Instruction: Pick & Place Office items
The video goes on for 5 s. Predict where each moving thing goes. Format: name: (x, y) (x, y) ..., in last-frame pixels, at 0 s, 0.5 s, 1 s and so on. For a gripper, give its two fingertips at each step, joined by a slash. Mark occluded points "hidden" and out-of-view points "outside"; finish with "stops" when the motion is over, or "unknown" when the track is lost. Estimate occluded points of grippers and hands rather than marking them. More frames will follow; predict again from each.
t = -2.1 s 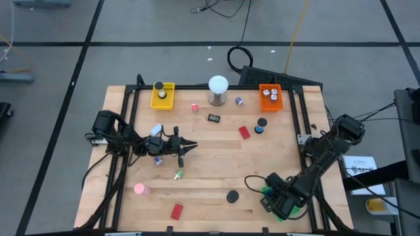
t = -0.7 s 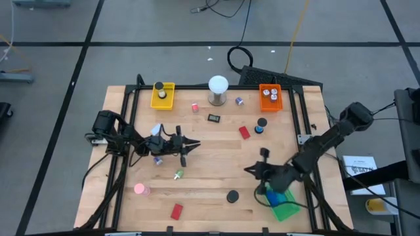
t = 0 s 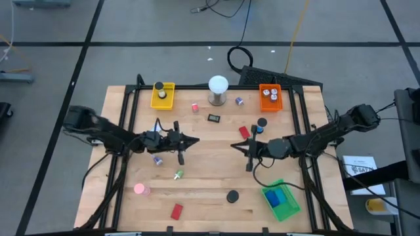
robot's left gripper: (200, 140)/(200, 140) (177, 150)/(177, 150) (153, 168)/(155, 171) (136, 181)/(144, 190) (131, 179)/(145, 190) (134, 184)/(147, 194) (138, 185)/(145, 190) (153, 157)/(158, 164) (165, 122)/(170, 128) (165, 116)/(169, 122) (166, 120)/(169, 126)
robot's right gripper: (231, 144)/(231, 144) (231, 129)/(231, 128) stops

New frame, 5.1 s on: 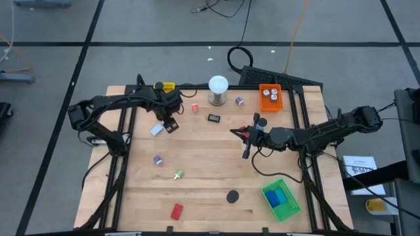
robot's left gripper: (166, 120)/(170, 126) (165, 114)/(172, 126) (166, 118)/(172, 125) (168, 113)/(173, 120) (157, 93)/(164, 98) (152, 93)/(159, 98) stops

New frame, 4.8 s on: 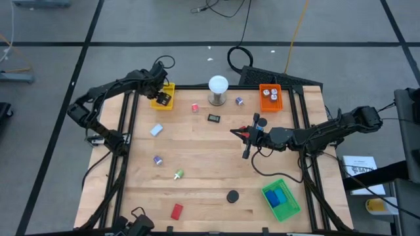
robot's left gripper: (152, 95)/(160, 99) (151, 96)/(159, 101) (144, 98)/(153, 105) (173, 116)/(174, 118) (188, 128)/(188, 128) (203, 135)/(203, 136) (206, 140)/(206, 140) (200, 151)/(200, 154) (201, 147)/(202, 150) (204, 144)/(205, 147) (204, 146)/(205, 149)
robot's right gripper: (231, 130)/(231, 130) (231, 130)/(231, 130) (231, 130)/(231, 130) (231, 130)/(231, 130) (243, 124)/(243, 124) (247, 128)/(247, 128) (241, 135)/(241, 135) (241, 135)/(241, 135) (244, 121)/(245, 120) (241, 104)/(245, 100) (237, 103)/(244, 98)

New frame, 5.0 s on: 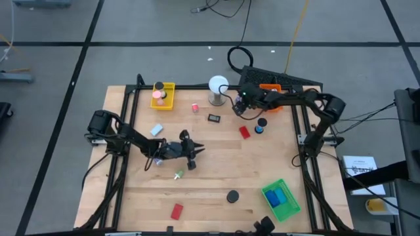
purple thread spool: (240, 101) (240, 101) hidden hidden hidden hidden (220, 150) stops
robot's left gripper: (204, 146)/(205, 149) (204, 146)/(205, 149) (204, 146)/(205, 149) (204, 145)/(205, 148) (204, 148)/(205, 151) (210, 142)/(213, 151) (214, 141)/(215, 154) (220, 145)/(220, 156) stops
robot's right gripper: (237, 103)/(244, 98) (236, 102)/(241, 98) (234, 110)/(237, 106) (222, 148)/(222, 143) (218, 152)/(219, 146) (221, 156)/(222, 145) (228, 160)/(228, 149) stops

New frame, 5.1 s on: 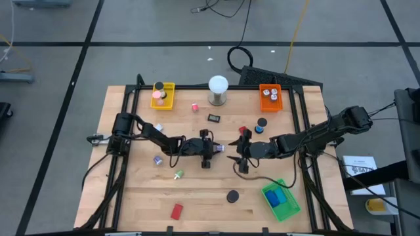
purple thread spool: (220, 148) (222, 145) (217, 146) (217, 145) (218, 144) (219, 143) (221, 142) (226, 139) (244, 121) hidden hidden
robot's right gripper: (227, 156)/(228, 145) (226, 146)/(231, 136) (227, 142)/(231, 136) (222, 146)/(224, 140) (218, 145)/(220, 140) (218, 145)/(220, 140) (219, 144)/(221, 141) (222, 143)/(224, 140) (248, 114)/(251, 110) (265, 96)/(270, 94) (264, 97)/(269, 96)

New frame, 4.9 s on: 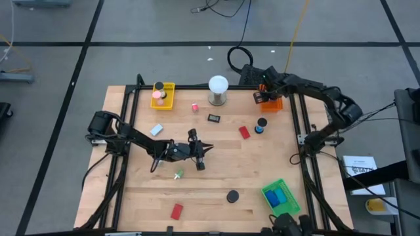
robot's left gripper: (214, 145)/(214, 146) (213, 145)/(213, 146) (213, 146)/(213, 146) (213, 145)/(213, 147) (213, 145)/(213, 147) (213, 145)/(213, 147) (213, 145)/(213, 147) (211, 143)/(212, 144) (210, 140)/(210, 141) (199, 137)/(199, 137) (196, 142)/(196, 143)
robot's right gripper: (263, 97)/(268, 96) (264, 99)/(269, 98) (262, 99)/(267, 98) (262, 100)/(268, 99) (261, 96)/(269, 94) (268, 98)/(271, 97) (269, 100)/(270, 100) (269, 96)/(269, 96) (264, 98)/(264, 98) (256, 111)/(256, 111) (252, 126)/(252, 125)

